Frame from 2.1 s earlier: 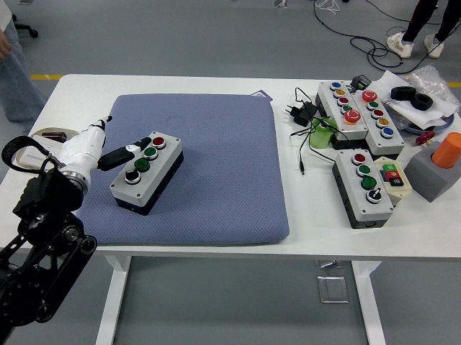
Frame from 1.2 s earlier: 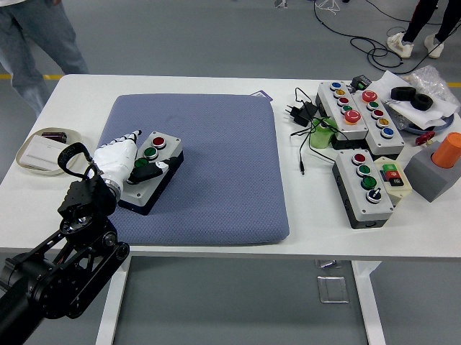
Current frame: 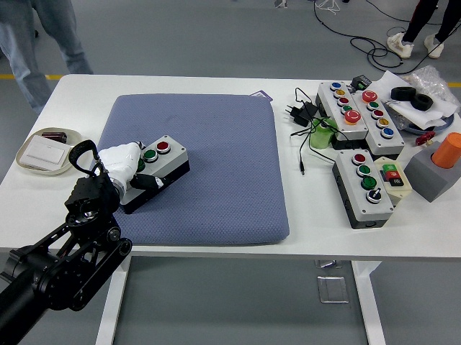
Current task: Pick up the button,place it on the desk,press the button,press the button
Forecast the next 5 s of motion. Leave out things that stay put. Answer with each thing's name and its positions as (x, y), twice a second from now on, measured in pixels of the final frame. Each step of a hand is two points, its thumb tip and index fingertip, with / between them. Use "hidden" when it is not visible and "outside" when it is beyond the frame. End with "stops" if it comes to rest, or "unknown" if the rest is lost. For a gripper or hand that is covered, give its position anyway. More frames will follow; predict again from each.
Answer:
grey four-button control box: (151, 174) (161, 167) (183, 160) (180, 170) (176, 174) stops
white and black robot hand: (165, 180)/(143, 145) (173, 178)/(161, 140) (193, 178)/(196, 134) (187, 187)/(194, 145) (183, 190)/(192, 149) (184, 190)/(195, 144) (189, 169)/(191, 109) (175, 157)/(177, 100) (165, 188)/(183, 148) (162, 194)/(184, 161) (166, 196)/(186, 164)

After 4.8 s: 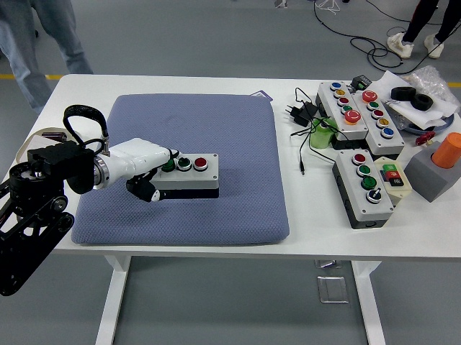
white and black robot hand: (165, 194)/(184, 162) (169, 200)/(187, 167) (181, 182)/(200, 150) (183, 191)/(201, 160) (179, 195)/(201, 163) (171, 141)/(171, 100) (131, 68)/(110, 37) (97, 53)/(89, 51) (86, 62)/(94, 68) (86, 62)/(97, 68) (94, 63)/(106, 68)

